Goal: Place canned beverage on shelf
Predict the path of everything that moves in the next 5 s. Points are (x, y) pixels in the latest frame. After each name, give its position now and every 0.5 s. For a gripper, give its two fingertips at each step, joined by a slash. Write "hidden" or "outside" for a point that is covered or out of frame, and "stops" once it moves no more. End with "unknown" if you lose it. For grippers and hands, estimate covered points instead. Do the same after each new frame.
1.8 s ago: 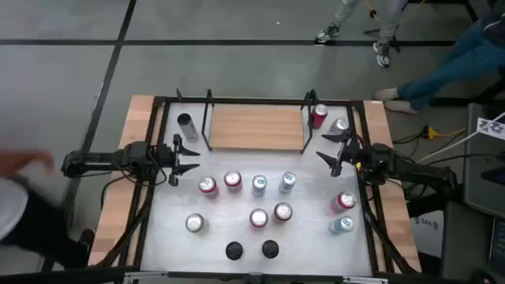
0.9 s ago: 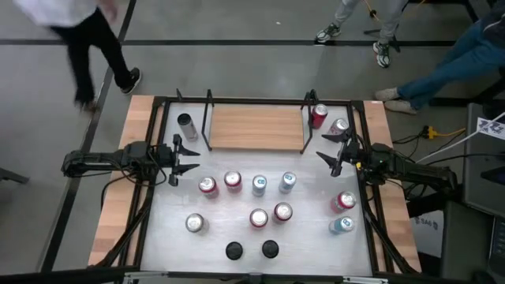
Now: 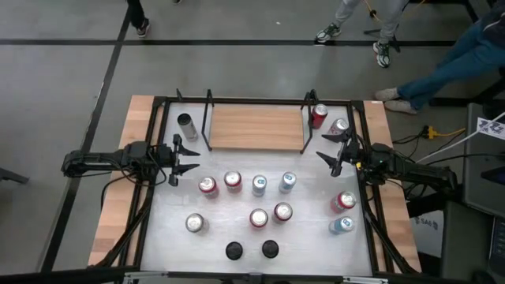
robot's right gripper: (316, 151)/(322, 136) (317, 153)/(320, 139) (318, 151)/(321, 137) (321, 147)/(323, 135) (332, 130)/(337, 119) (330, 116)/(343, 104) (326, 111)/(338, 99) (324, 109)/(333, 96) (320, 115)/(325, 102) (319, 117)/(324, 103) (317, 118)/(322, 105)

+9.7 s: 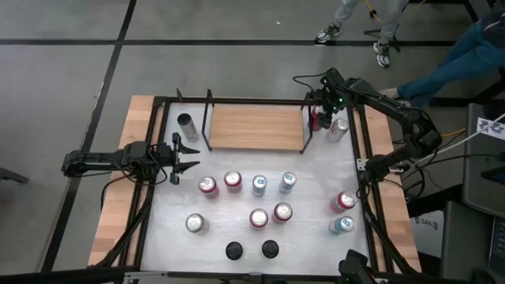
red soda can: (318, 118) (321, 108) (325, 97) (327, 82) (320, 77) (298, 90) (286, 102) stops
robot's right gripper: (317, 118)/(322, 107) (320, 111)/(325, 100) (326, 99)/(332, 87) (329, 83)/(337, 70) (324, 78)/(332, 66) (300, 90)/(305, 77) (287, 102)/(294, 90) (282, 106)/(289, 95) (283, 105)/(291, 94) stops

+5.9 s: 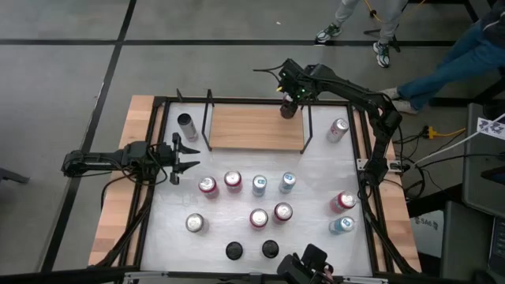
robot's left gripper: (200, 153)/(200, 162) (200, 153)/(200, 162) (200, 153)/(200, 162) (200, 153)/(200, 162) (190, 141)/(190, 151) (183, 124)/(185, 132) (182, 125)/(184, 133) (183, 125)/(184, 134) (183, 125)/(184, 134) (187, 128)/(188, 137) (187, 130)/(188, 138)
robot's right gripper: (288, 108)/(295, 98) (288, 109)/(295, 98) (287, 113)/(297, 99) (289, 110)/(299, 95) (296, 101)/(307, 85) (292, 113)/(301, 95) (300, 132)/(310, 112) (298, 162)/(303, 141) (286, 197)/(285, 174) (285, 220)/(281, 197) (284, 224)/(278, 201)

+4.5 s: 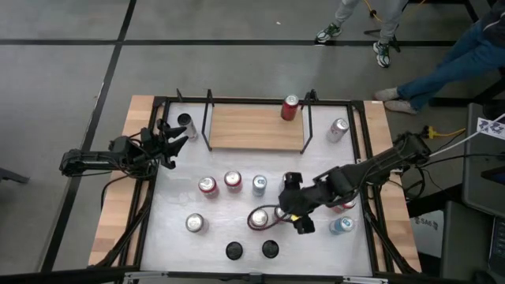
red soda can: (282, 213) (282, 213) (282, 213) (282, 213) (282, 213) (280, 210) (277, 201) (273, 168) (277, 135) (285, 127) (289, 125)
robot's right gripper: (285, 220)/(281, 197) (284, 224)/(278, 201) (285, 223)/(279, 201) (285, 223)/(279, 202) (284, 220)/(279, 204) (287, 221)/(283, 204) (283, 212)/(281, 194) (274, 170)/(276, 153) (278, 129)/(287, 116) (280, 127)/(293, 119) (284, 124)/(298, 119)

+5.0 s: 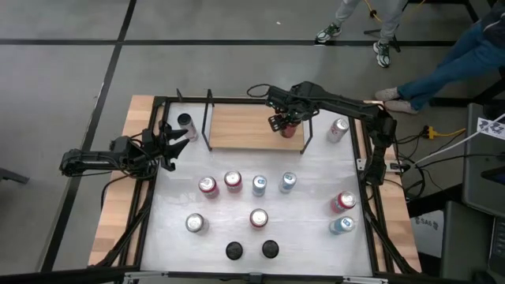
robot's left gripper: (188, 131)/(189, 140) (188, 131)/(189, 140) (188, 132)/(189, 141) (188, 132)/(189, 141) (188, 132)/(189, 141) (188, 132)/(189, 141) (188, 132)/(189, 141) (188, 132)/(189, 141) (188, 134)/(188, 143) (207, 134)/(207, 144) (222, 128)/(224, 137)
robot's right gripper: (284, 124)/(298, 119) (286, 120)/(300, 116) (285, 118)/(300, 114) (285, 119)/(299, 115) (284, 120)/(298, 116) (284, 120)/(298, 116) (283, 121)/(299, 115) (283, 121)/(300, 115) (285, 116)/(303, 110) (293, 127)/(312, 116) (302, 155)/(319, 141)

